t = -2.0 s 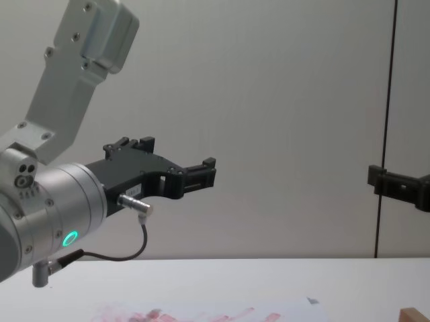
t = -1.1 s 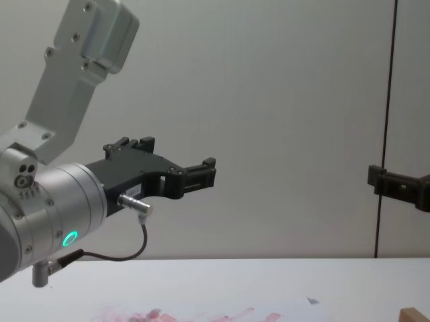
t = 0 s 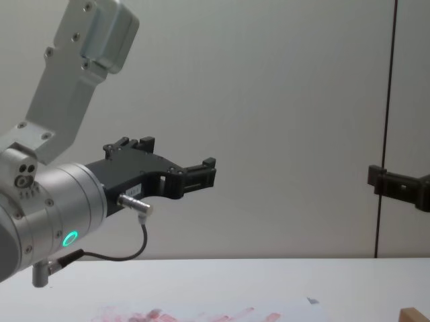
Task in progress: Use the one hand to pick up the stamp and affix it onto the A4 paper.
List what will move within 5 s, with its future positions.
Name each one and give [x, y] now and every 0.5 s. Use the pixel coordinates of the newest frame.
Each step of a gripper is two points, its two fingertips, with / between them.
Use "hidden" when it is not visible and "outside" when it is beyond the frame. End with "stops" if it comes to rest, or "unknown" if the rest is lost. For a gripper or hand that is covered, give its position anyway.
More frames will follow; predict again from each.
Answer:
right gripper: [372, 174]/[429, 161] [372, 174]/[429, 161] [372, 174]/[429, 161] [372, 174]/[429, 161] [372, 174]/[429, 161] [373, 178]/[429, 164] [395, 223]/[429, 207] [417, 278]/[429, 262] [411, 308]/[429, 292] outside outside

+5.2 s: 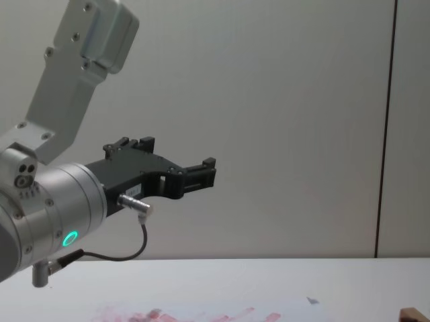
wooden stamp: [414, 317] [407, 311] [395, 296] [338, 277] [272, 309] hidden hidden [277, 275] [344, 286] [397, 301] [410, 313]
ink-stained A4 paper: [210, 312] [210, 312] [210, 312] [210, 312] [210, 312] [203, 313] [195, 310] stops
right gripper: outside [406, 313]/[423, 310] [393, 290]/[408, 284] [337, 271]/[351, 264] [275, 311]/[288, 307] outside outside [273, 270]/[286, 262] [341, 282]/[354, 273] [395, 299]/[408, 290] [409, 316]/[424, 309]

